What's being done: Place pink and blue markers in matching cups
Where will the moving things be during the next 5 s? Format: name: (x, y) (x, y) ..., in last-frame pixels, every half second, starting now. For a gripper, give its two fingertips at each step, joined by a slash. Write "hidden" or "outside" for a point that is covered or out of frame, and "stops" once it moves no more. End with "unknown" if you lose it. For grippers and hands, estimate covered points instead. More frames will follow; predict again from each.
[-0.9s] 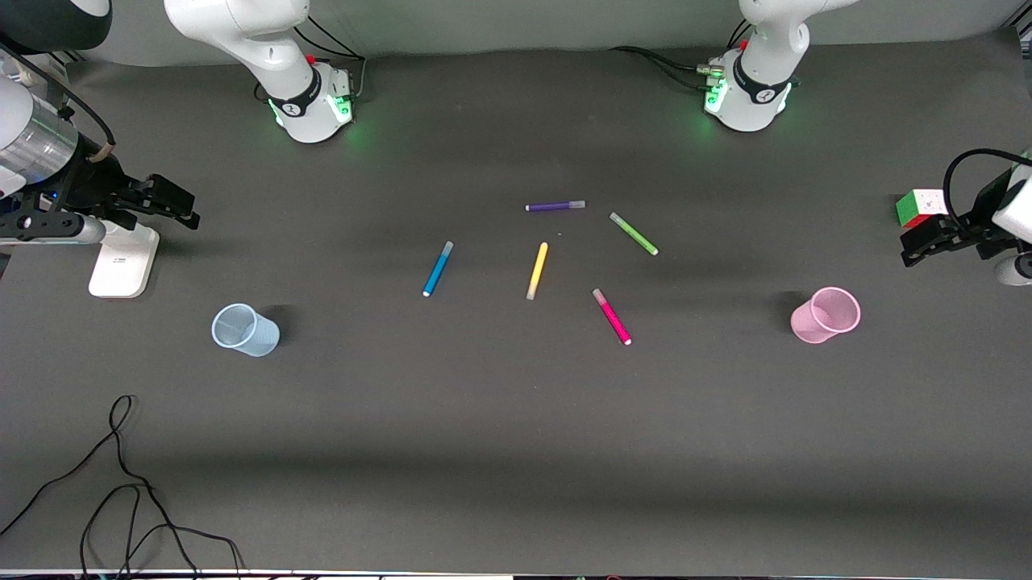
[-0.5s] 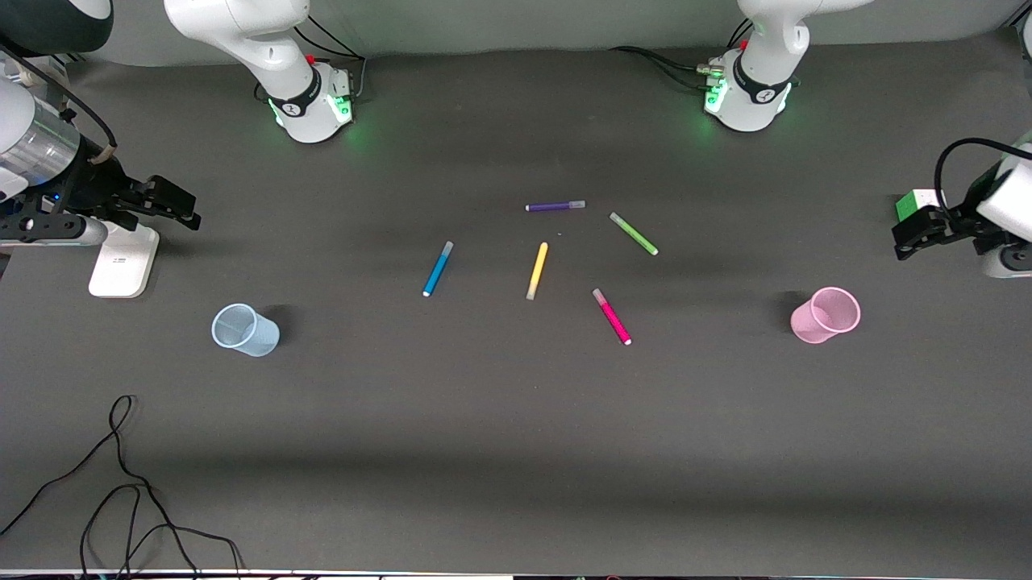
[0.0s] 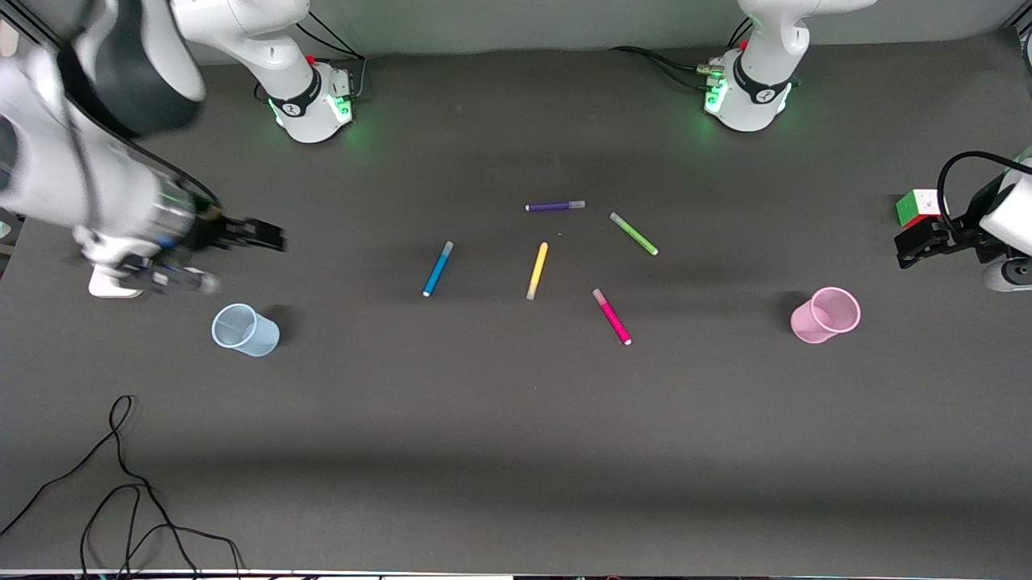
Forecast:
blue marker: (437, 269) (437, 269) (437, 269) (437, 269) (437, 269) (437, 269) (442, 269) (421, 275) (327, 285) (248, 297) (224, 312)
pink marker: (611, 316) (611, 316) (611, 316) hidden hidden hidden hidden (792, 309) (833, 296) (848, 288) (827, 304)
robot's left gripper: (904, 263)/(977, 258) (843, 260)/(908, 259) (681, 281)/(730, 266) (593, 305)/(623, 279) (585, 301)/(603, 283) (585, 298)/(596, 287) (609, 299)/(615, 293) (703, 278)/(711, 271) (809, 256)/(815, 249) (838, 251)/(842, 245) (831, 262)/(835, 254)
robot's right gripper: (230, 243)/(281, 245) (345, 267)/(388, 278) (395, 281)/(432, 296) (406, 281)/(438, 295) (415, 286)/(433, 294) (420, 287)/(437, 295) (430, 288)/(436, 291) (419, 294)/(426, 297) (298, 311)/(307, 314) (213, 325)/(224, 327) (197, 330)/(207, 331)

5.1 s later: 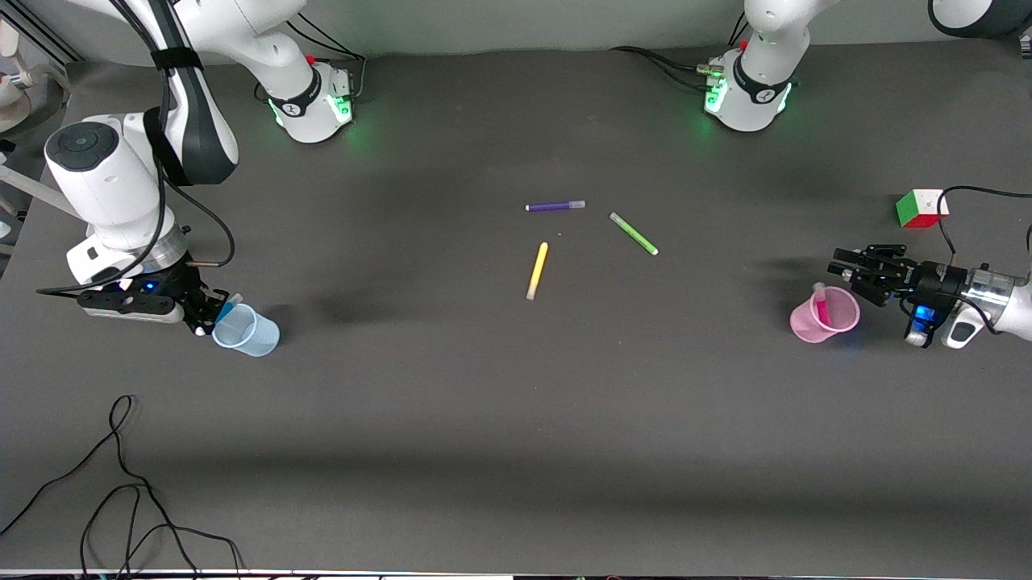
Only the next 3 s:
blue marker: (222, 314) (230, 323) (237, 331) stops
robot's left gripper: (830, 265)/(835, 254) (830, 275)/(860, 251) (849, 258)/(897, 238) (842, 237)/(903, 223) (871, 231)/(937, 227) stops
robot's right gripper: (199, 330)/(209, 331) (195, 345)/(205, 345) (200, 350)/(216, 351) (178, 346)/(229, 348) (164, 334)/(216, 341) (123, 273)/(180, 277) (109, 220)/(169, 220)

